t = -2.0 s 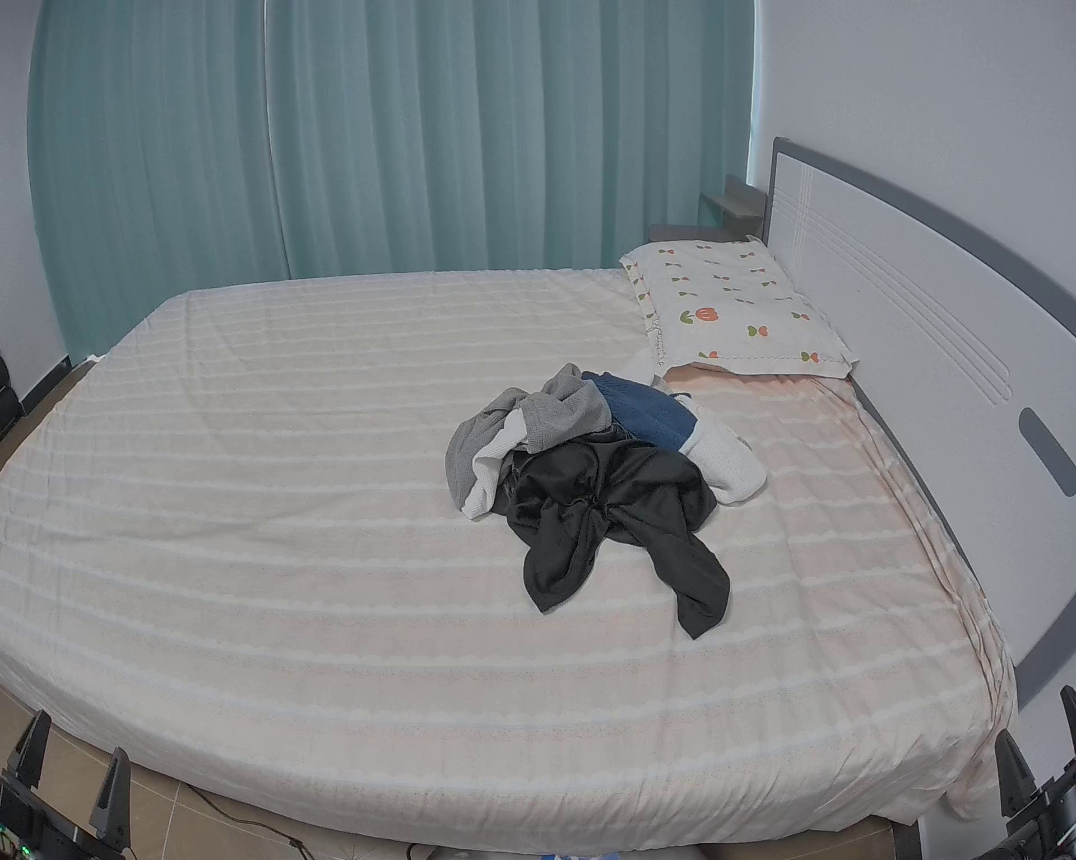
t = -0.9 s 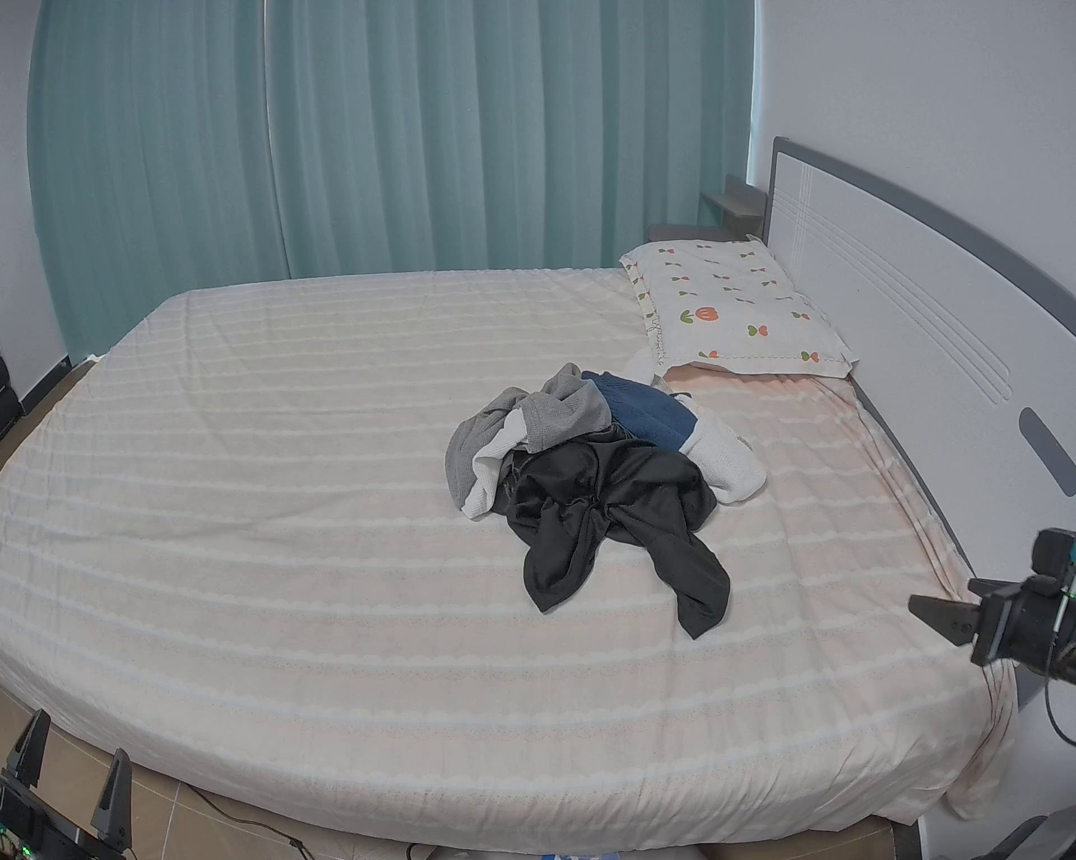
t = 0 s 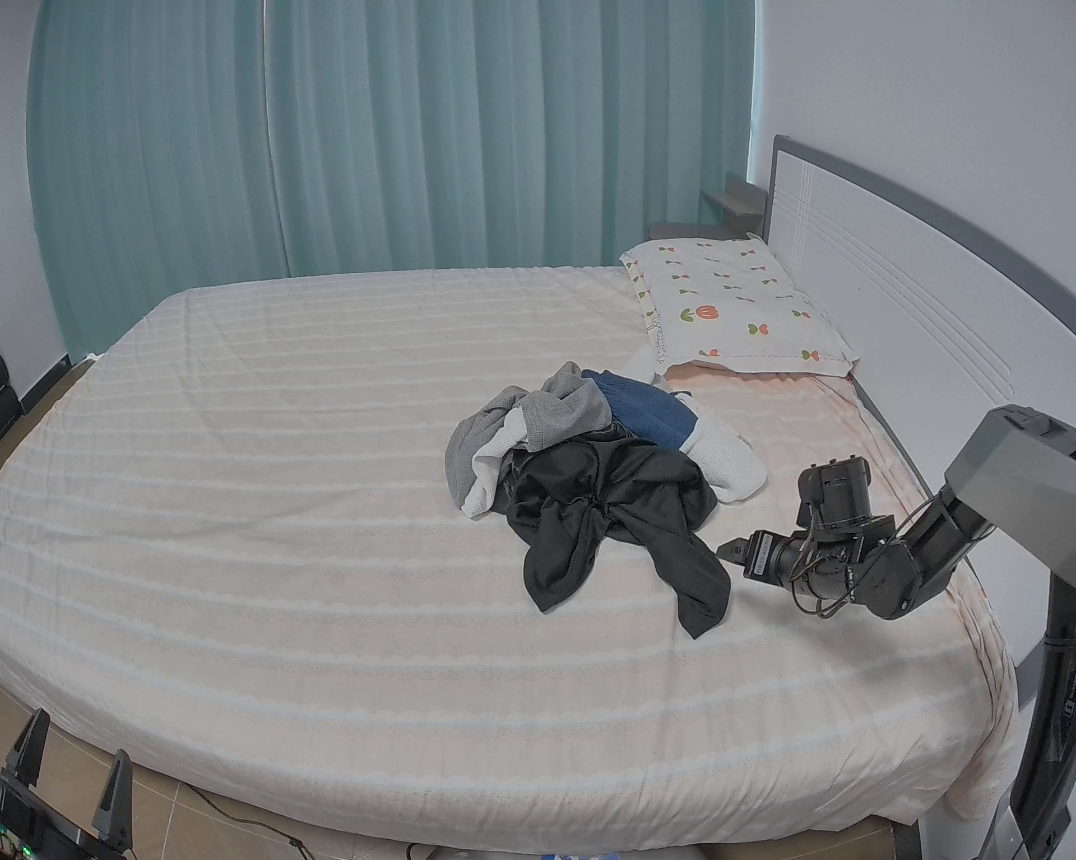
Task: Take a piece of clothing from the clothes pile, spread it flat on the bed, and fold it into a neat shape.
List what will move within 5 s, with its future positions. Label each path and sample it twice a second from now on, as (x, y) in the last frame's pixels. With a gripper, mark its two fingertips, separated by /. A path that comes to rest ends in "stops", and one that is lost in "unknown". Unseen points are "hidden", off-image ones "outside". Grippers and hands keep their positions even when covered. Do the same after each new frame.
black shirt: (615, 514) (615, 514) (615, 514) (617, 510) (623, 512) (632, 519) (637, 526) (640, 531) (635, 527) (625, 517) (644, 494)
robot's left gripper: (46, 712)/(122, 752) (46, 712)/(122, 752) (46, 712)/(122, 751) (46, 712)/(122, 751) (48, 712)/(127, 756) (4, 667)/(69, 713) (48, 564)/(117, 620) (256, 543)/(345, 586) (438, 577)/(538, 592) (510, 566)/(607, 567) (525, 564)/(617, 559)
robot's right gripper: (721, 546)/(785, 565) (684, 560)/(747, 580) (687, 567)/(702, 572) (707, 550)/(711, 551) (735, 504)/(739, 506) (752, 490)/(756, 491) (745, 493)/(749, 494) (741, 502)/(745, 503) (715, 489)/(719, 490) (692, 438)/(696, 440) (690, 373)/(694, 375)

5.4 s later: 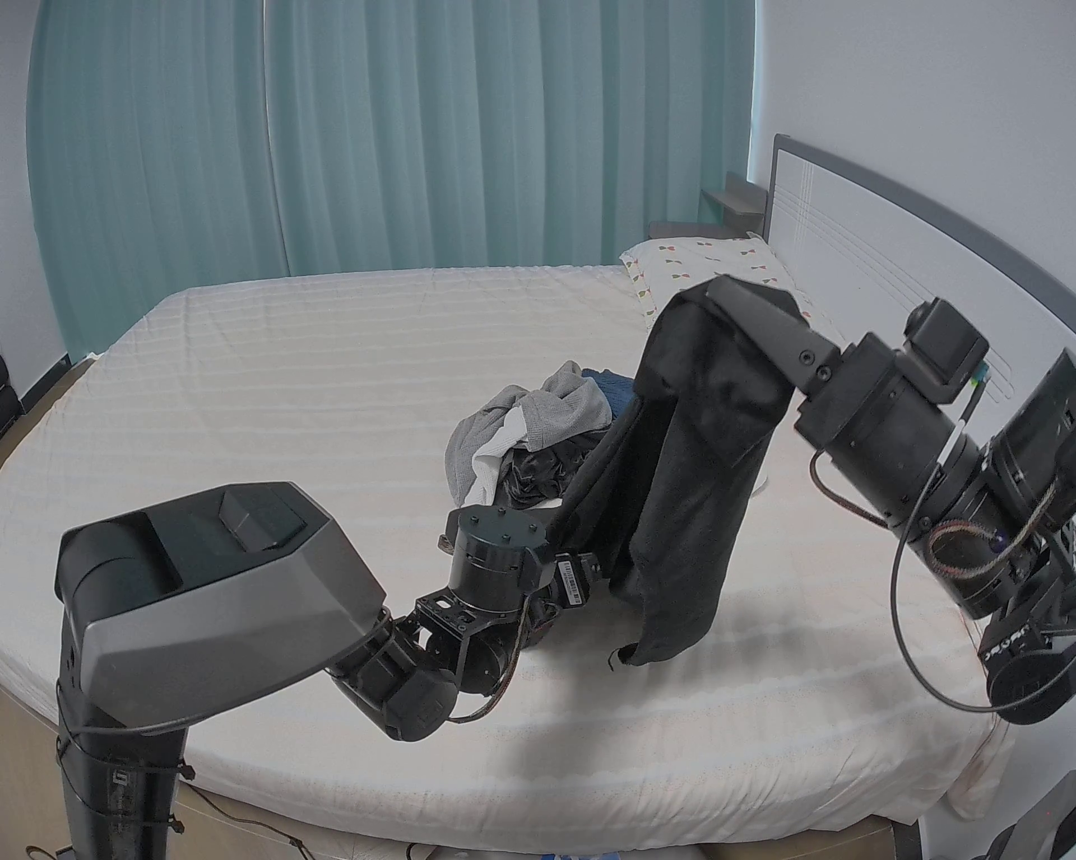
black shirt: (659, 475) (662, 491) (664, 507) (643, 551) (599, 588) (575, 591) (562, 580) (551, 565) (549, 553) (563, 554) (580, 558)
robot's left gripper: (505, 554)/(591, 538) (495, 567)/(571, 547) (511, 572)/(516, 570) (467, 528)/(472, 525) (396, 544)/(400, 540) (370, 554)/(374, 550) (347, 536)/(351, 531) (336, 527)/(339, 522) (308, 495)/(311, 490) (323, 509)/(325, 504) (325, 511)/(328, 506)
robot's right gripper: (735, 261)/(738, 265) (764, 230)/(766, 234) (759, 279)/(761, 282) (738, 354)/(741, 357) (727, 429)/(730, 432) (736, 440)/(739, 442) (714, 446)/(718, 447) (719, 430)/(722, 432) (741, 411)/(745, 413) stops

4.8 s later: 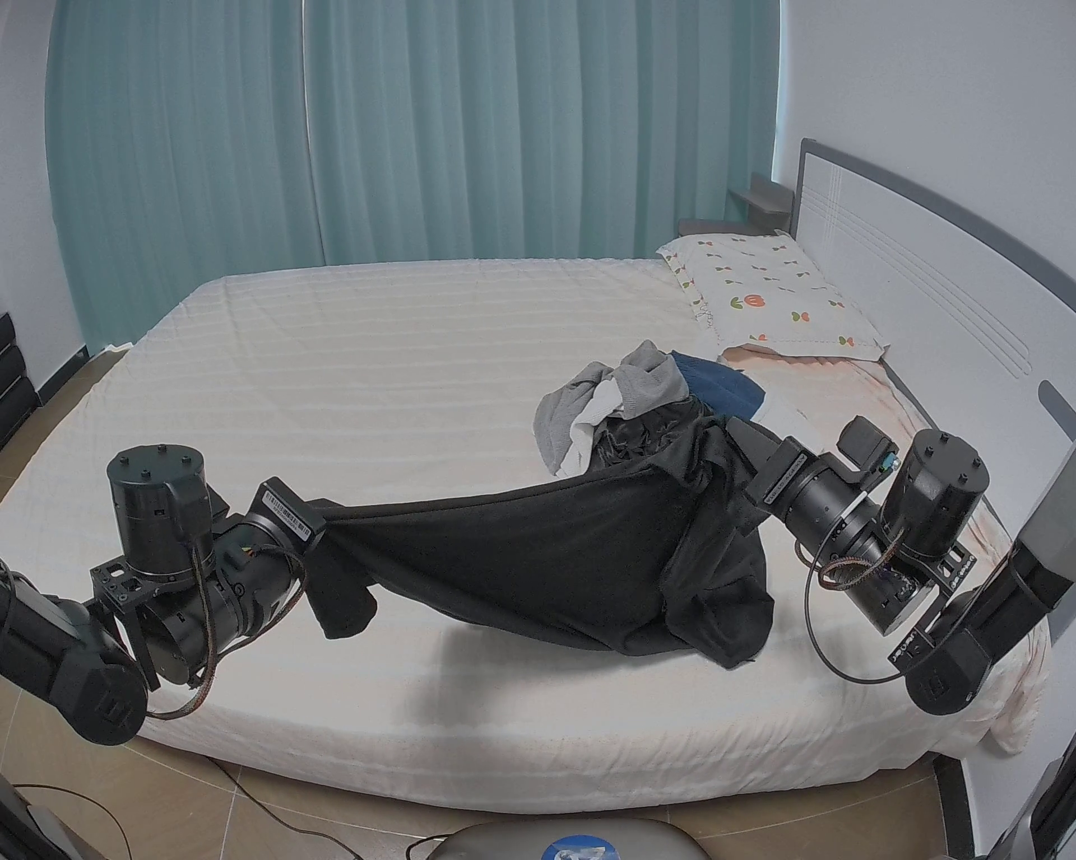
black shirt: (575, 558) (588, 559) (594, 564) (593, 567) (590, 573) (585, 574) (560, 518) (545, 420) (601, 375) (596, 476) (602, 546)
robot's left gripper: (325, 512)/(328, 507) (328, 512)/(331, 507) (327, 513)/(330, 508) (323, 508)/(326, 503) (322, 507)/(325, 502) (321, 509)/(325, 504) (290, 460)/(293, 455) (241, 330)/(244, 322) (297, 320)/(301, 314) (367, 383)/(370, 378) (418, 432)/(421, 428)
robot's right gripper: (738, 417)/(742, 419) (745, 407)/(748, 409) (745, 409)/(748, 411) (743, 410)/(746, 413) (738, 424)/(742, 426) (729, 435)/(733, 437) (794, 343)/(797, 346) (900, 103)/(903, 109) (863, 63)/(867, 68) (785, 194)/(789, 198) (759, 305)/(763, 308)

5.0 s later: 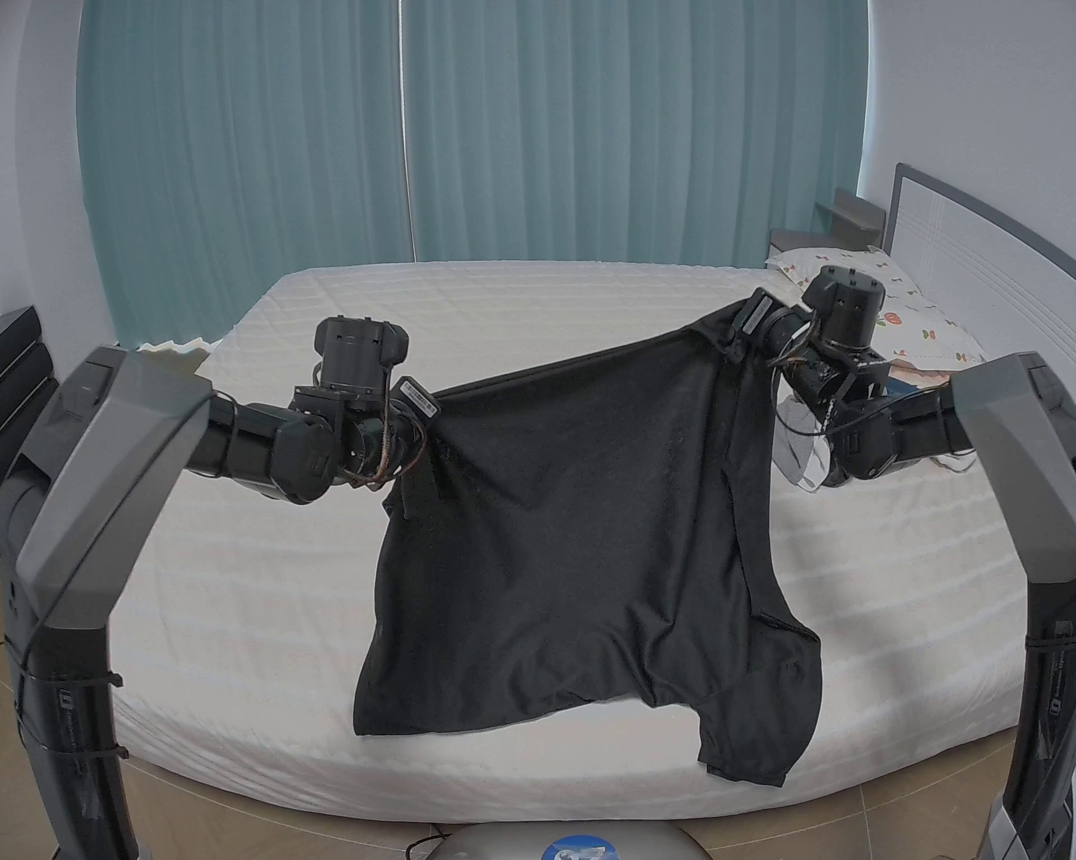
black shirt: (602, 546) (599, 578) (604, 618) stops
robot's left gripper: (418, 432)/(421, 428) (416, 496)/(458, 438) (381, 542)/(424, 486) (369, 573)/(411, 515) (365, 592)/(410, 530) (366, 644)/(415, 583) (368, 659)/(416, 593) (369, 664)/(413, 597) (364, 675)/(407, 608) stops
robot's right gripper: (759, 305)/(763, 308) (722, 373)/(761, 399) (716, 456)/(768, 484) (731, 426)/(770, 466) (760, 386)/(793, 435) (740, 465)/(784, 494) (766, 417)/(806, 456) (752, 467)/(790, 512) (731, 540)/(786, 569) (718, 558)/(776, 579) (735, 571)/(754, 578)

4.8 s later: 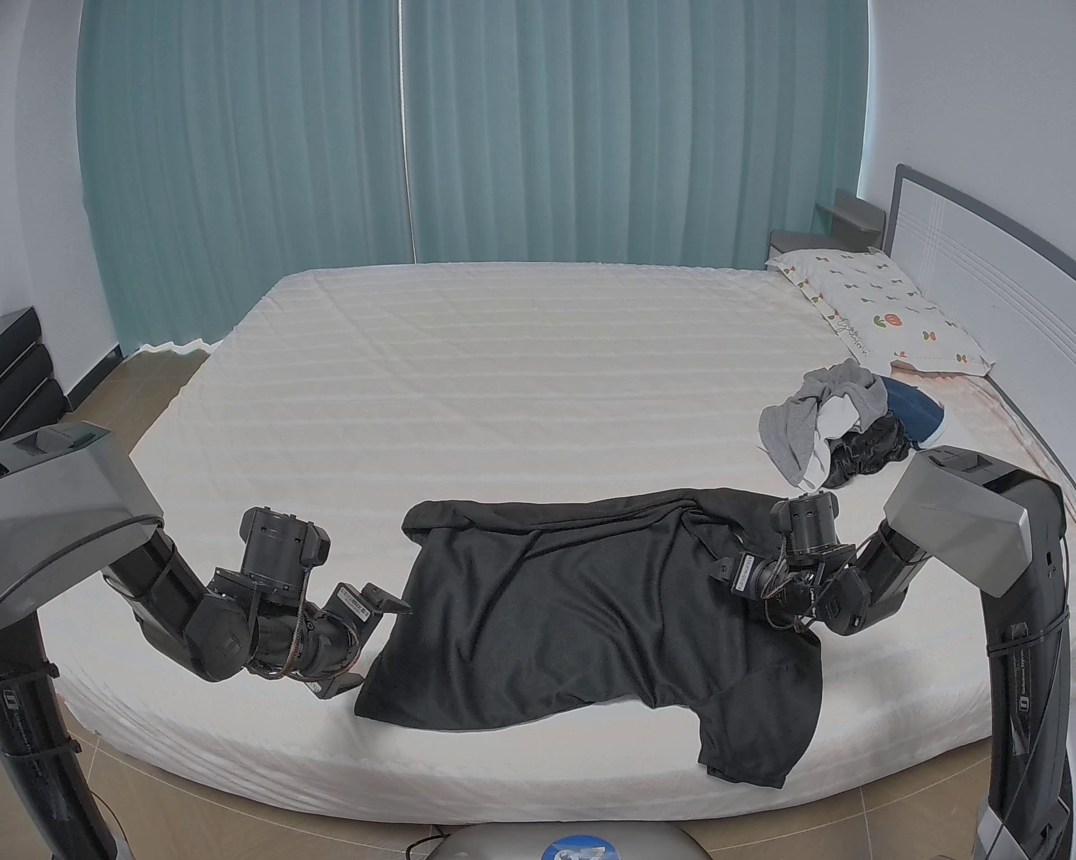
black shirt: (609, 618) (609, 618) (612, 616) (610, 616) (610, 616) (610, 616) (610, 616) (608, 617) (599, 620) (590, 622) (588, 624)
robot's left gripper: (364, 676)/(407, 609) (364, 676)/(407, 609) (364, 678)/(408, 612) (365, 678)/(409, 612) (365, 678)/(409, 612) (365, 679)/(409, 613) (339, 690)/(399, 643) (358, 702)/(420, 668) (347, 685)/(351, 682) (291, 684)/(294, 682) (295, 693)/(298, 690)
robot's right gripper: (715, 563)/(771, 582) (749, 569)/(752, 570) (753, 553)/(768, 560) (729, 541)/(783, 566) (764, 549)/(767, 550) (775, 534)/(796, 544) (756, 520)/(805, 548) (756, 515)/(805, 544) (754, 520)/(805, 549) (774, 574)/(828, 600) (765, 634)/(817, 657)

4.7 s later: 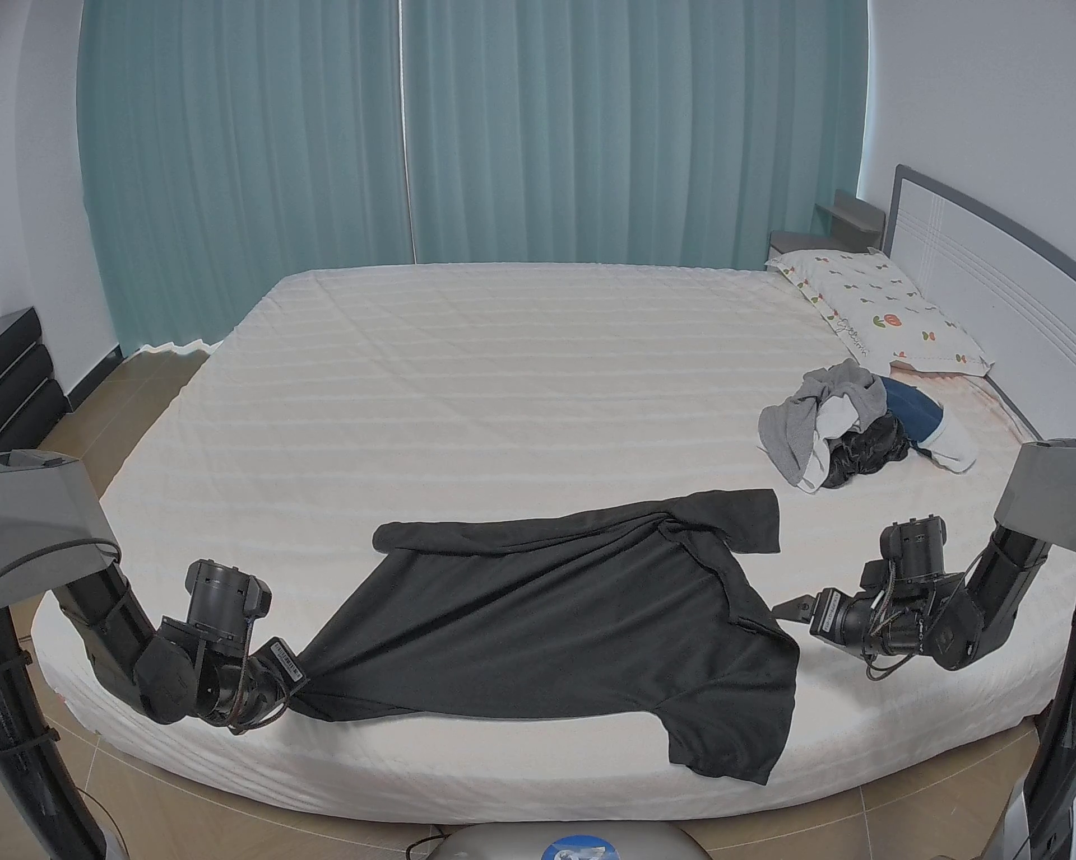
black shirt: (587, 623) (588, 625) (590, 627) (595, 635) (595, 645) (595, 648) (595, 661) (595, 677) stops
robot's left gripper: (288, 688)/(291, 686) (296, 693)/(299, 690) (297, 698)/(300, 695) (304, 716)/(307, 714) (281, 733)/(343, 694) (292, 701)/(340, 641) (305, 671)/(340, 599) (317, 616)/(350, 543) (333, 547)/(368, 480) (344, 578)/(382, 519) (354, 591)/(400, 539)
robot's right gripper: (776, 609)/(827, 635) (760, 636)/(808, 657) (813, 679)/(816, 680) (840, 671)/(844, 671) (815, 647)/(871, 658) (776, 580)/(823, 623) (741, 566)/(774, 622) (739, 567)/(770, 624) (734, 575)/(766, 631) (724, 585)/(758, 639) (724, 586)/(758, 639)

